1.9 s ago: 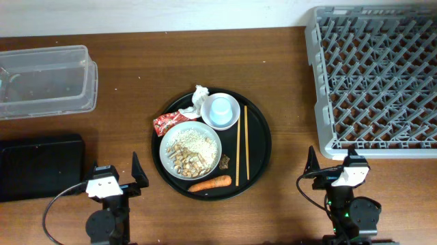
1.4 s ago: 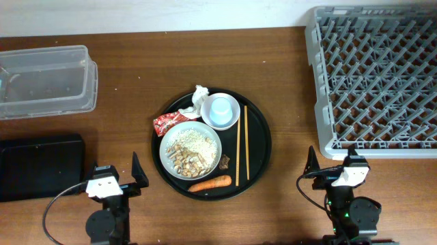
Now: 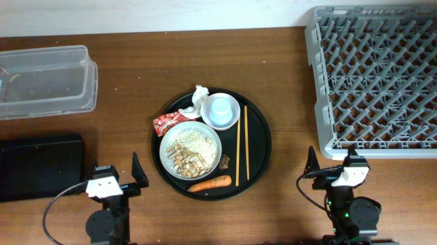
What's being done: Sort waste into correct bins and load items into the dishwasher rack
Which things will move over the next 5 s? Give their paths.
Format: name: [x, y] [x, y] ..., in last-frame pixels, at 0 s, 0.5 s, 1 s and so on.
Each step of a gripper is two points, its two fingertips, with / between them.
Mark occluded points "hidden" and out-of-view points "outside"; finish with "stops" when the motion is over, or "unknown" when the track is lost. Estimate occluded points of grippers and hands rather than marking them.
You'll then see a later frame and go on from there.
robot's left gripper: [97, 161]/[134, 153] [97, 161]/[134, 153] [97, 161]/[134, 153] [97, 161]/[134, 153] [109, 156]/[145, 154] [133, 129]/[168, 144] [157, 134]/[191, 141] [196, 143]/[229, 149] [206, 143]/[229, 144] [211, 147]/[227, 147] [212, 144]/[223, 145]

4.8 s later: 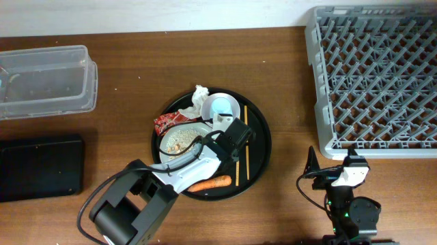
pale grey plate: [190, 150] [190, 148] [189, 145] [175, 142] [120, 131] [60, 137] [37, 153] [33, 150] [27, 146] [54, 140] [137, 135]
rice and peanut shell scraps: [191, 154] [190, 151] [189, 148] [173, 145] [117, 134] [61, 142] [40, 165] [36, 173] [38, 173] stops
robot's left gripper: [215, 144]/[228, 144] [215, 146]/[220, 146] [216, 146]/[216, 146] [212, 142]/[212, 142] [163, 118]/[163, 118] [84, 114]/[84, 114] [48, 123]/[48, 123] [18, 119]/[18, 119] outside [12, 119]/[12, 119] [167, 108]/[167, 108]

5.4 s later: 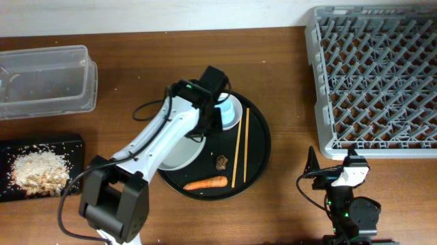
pale grey plate: [175, 142] [189, 152] stops
crumpled white napkin: hidden hidden [198, 101] [198, 101] [195, 101] [178, 93] [161, 86] [139, 82] [97, 91] [55, 100] [46, 102]
robot's left gripper: [205, 131]/[205, 131] [203, 135]/[211, 135] [155, 93]/[176, 88] [189, 111]/[207, 106] [178, 105]/[196, 99] [179, 115]/[196, 107] [187, 114]/[187, 114] [117, 64]/[117, 64] [32, 64]/[32, 64] [80, 81]/[98, 53] [137, 99]/[168, 98]

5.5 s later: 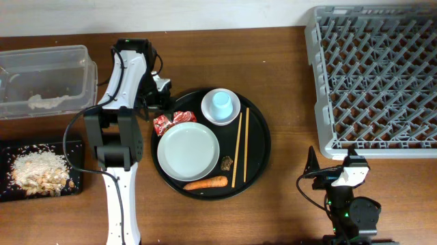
red snack wrapper: [174, 122] [177, 122] [149, 87] [122, 52] [67, 63] [66, 87] hidden [66, 87] stops
robot's left gripper: [152, 120]/[174, 121] [160, 121]/[166, 121] [164, 115]/[164, 115] [115, 63]/[115, 63] [45, 81]/[45, 81] [57, 79]/[73, 57] [178, 102]/[214, 103] [167, 165]/[201, 155] [194, 184]/[222, 164] [204, 196]/[220, 173] [209, 191]/[222, 173]

